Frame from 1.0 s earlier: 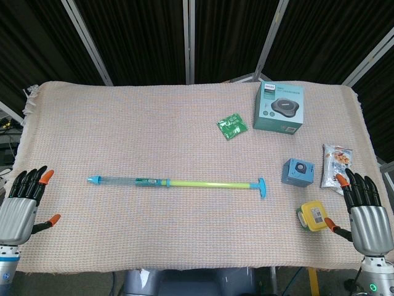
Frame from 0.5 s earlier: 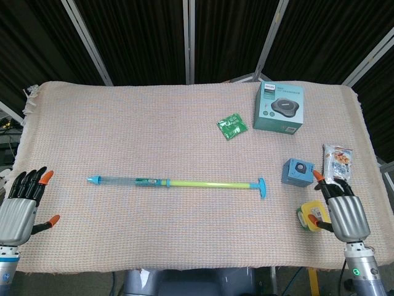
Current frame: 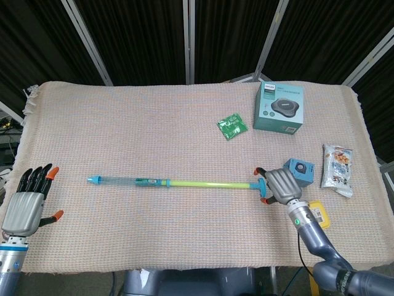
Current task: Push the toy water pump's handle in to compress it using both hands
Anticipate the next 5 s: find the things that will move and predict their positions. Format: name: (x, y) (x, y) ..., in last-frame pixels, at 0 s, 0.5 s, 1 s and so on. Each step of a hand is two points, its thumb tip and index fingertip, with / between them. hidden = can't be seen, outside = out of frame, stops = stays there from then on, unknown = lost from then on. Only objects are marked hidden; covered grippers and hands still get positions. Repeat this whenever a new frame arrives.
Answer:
green and blue toy water pump: (177, 184) (177, 184) (177, 184) (177, 184) (177, 184) (177, 184) (177, 184) (178, 183) (178, 183) (181, 184) (189, 183)
left robot hand: (63, 212)/(58, 168) (64, 211)/(60, 167) (65, 210)/(62, 167) (67, 209)/(64, 166) (88, 195)/(91, 166) (107, 191)/(112, 170) (116, 191)/(119, 173) (118, 190)/(121, 175) (119, 187)/(121, 176) (125, 185)/(128, 175) (141, 184)/(143, 175)
right robot hand: (262, 199)/(255, 173) (246, 191)/(243, 180) (248, 191)/(245, 181) (250, 192)/(247, 183) (250, 191)/(247, 183) (250, 191)/(248, 182) (250, 191)/(248, 182) (250, 190)/(248, 181) (252, 189)/(249, 181) (246, 191)/(243, 183) (232, 191)/(229, 183)

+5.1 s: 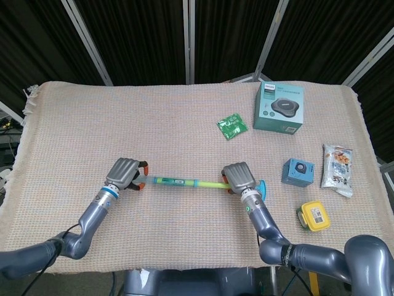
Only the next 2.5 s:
left robot hand: (144, 184)/(147, 175) (156, 185)/(158, 175) (158, 185)/(161, 176) (151, 186)/(159, 155) (119, 178)/(120, 136) (76, 202)/(71, 157)
right robot hand: (229, 191)/(225, 183) (218, 191)/(214, 182) (214, 190)/(211, 181) (221, 190)/(210, 153) (251, 184)/(241, 144) (300, 198)/(295, 155)

